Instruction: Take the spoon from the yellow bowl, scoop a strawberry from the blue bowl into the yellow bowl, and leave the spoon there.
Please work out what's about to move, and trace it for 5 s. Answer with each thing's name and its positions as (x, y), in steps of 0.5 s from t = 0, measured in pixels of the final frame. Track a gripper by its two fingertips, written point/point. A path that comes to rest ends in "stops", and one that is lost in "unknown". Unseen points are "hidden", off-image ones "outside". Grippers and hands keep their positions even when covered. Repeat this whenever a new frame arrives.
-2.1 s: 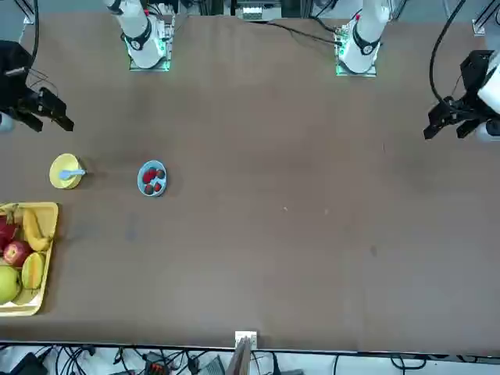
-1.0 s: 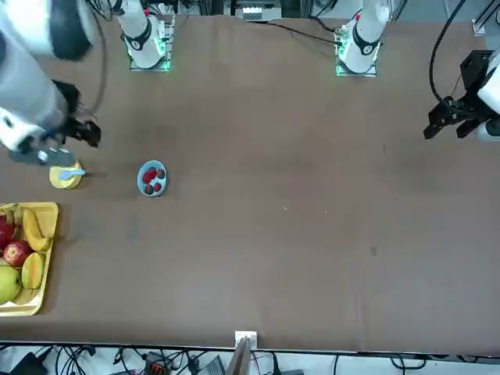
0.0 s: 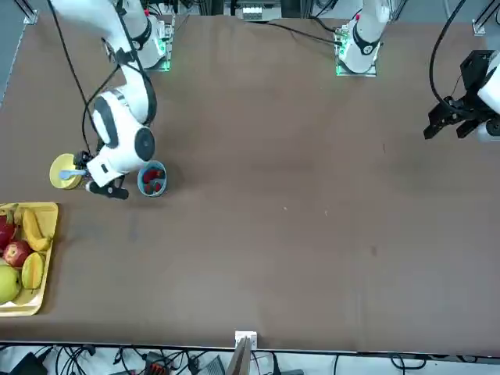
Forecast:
left gripper: (76, 159)/(79, 170) (77, 162)/(77, 173) (79, 165)/(75, 174) (75, 165)/(72, 173) (72, 165)/(70, 172) (70, 166)/(68, 171) (69, 166)/(67, 171) (69, 166)/(67, 171) (68, 167)/(67, 172) stops

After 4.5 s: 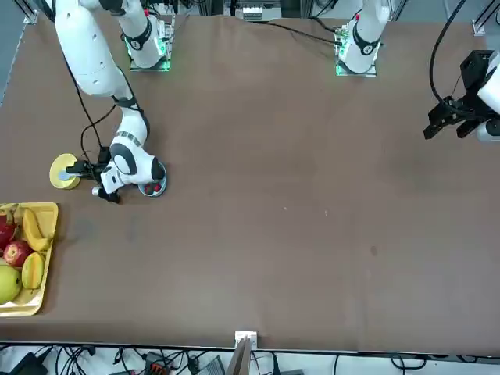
light blue spoon: (70, 174) (70, 174) (69, 174) (68, 174) (67, 175) (64, 175) (66, 171) hidden hidden hidden (145, 174)
left gripper: (67, 168)/(66, 173) (67, 170)/(67, 173) (67, 171)/(67, 174) (67, 171)/(67, 174) (66, 172)/(66, 175) (62, 173)/(62, 176) (61, 169)/(61, 172) (92, 153)/(92, 156) (133, 157)/(132, 159) (143, 164)/(141, 166) (143, 169)/(140, 172)

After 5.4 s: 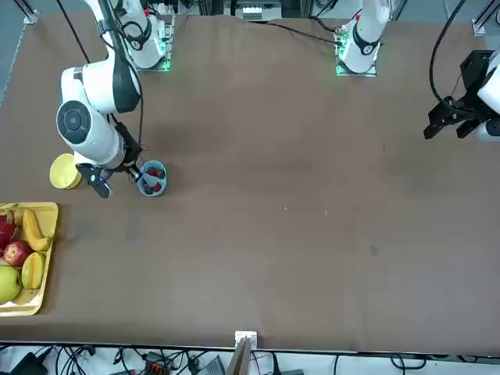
light blue spoon: (146, 178) (152, 181) (152, 182) (152, 181) (153, 180) (154, 178) (156, 175) (158, 171) (159, 171) hidden hidden
left gripper: (141, 173)/(139, 176) (146, 175)/(144, 177) (145, 176)/(143, 178) (146, 175)/(143, 177) (147, 174)/(145, 176) (149, 172)/(147, 174) (153, 169)/(151, 172) (156, 168)/(154, 170) (161, 168)/(158, 170) stops

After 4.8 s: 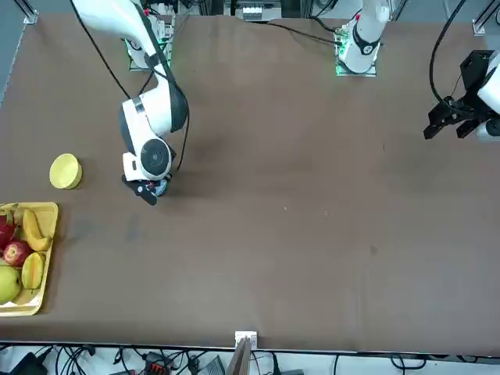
left gripper: (162, 166)/(159, 168) (159, 164)/(157, 166) (155, 162)/(153, 165) (152, 161)/(152, 164) (155, 160)/(155, 163) (159, 161)/(160, 164) (160, 162)/(160, 165) stops

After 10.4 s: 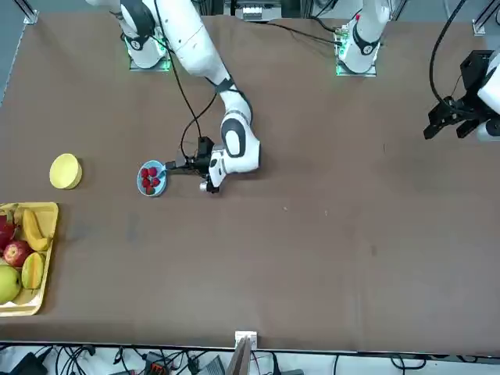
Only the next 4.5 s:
light blue spoon: (159, 170) (158, 171) (148, 168) (132, 164) (115, 163) (95, 164) (79, 164) (71, 164) (65, 165) (62, 165)
red strawberry: (145, 173) (148, 173) (141, 170) (125, 164) (108, 162) (89, 164) (72, 165) (64, 165) (58, 164) (55, 163)
left gripper: (166, 165)/(166, 168) (164, 164)/(165, 168) (156, 162)/(156, 165) (141, 159)/(141, 162) (125, 159)/(125, 163) (103, 161)/(103, 164) (83, 161)/(83, 164) (72, 162)/(72, 165) (64, 163)/(64, 166) (61, 164)/(61, 167)

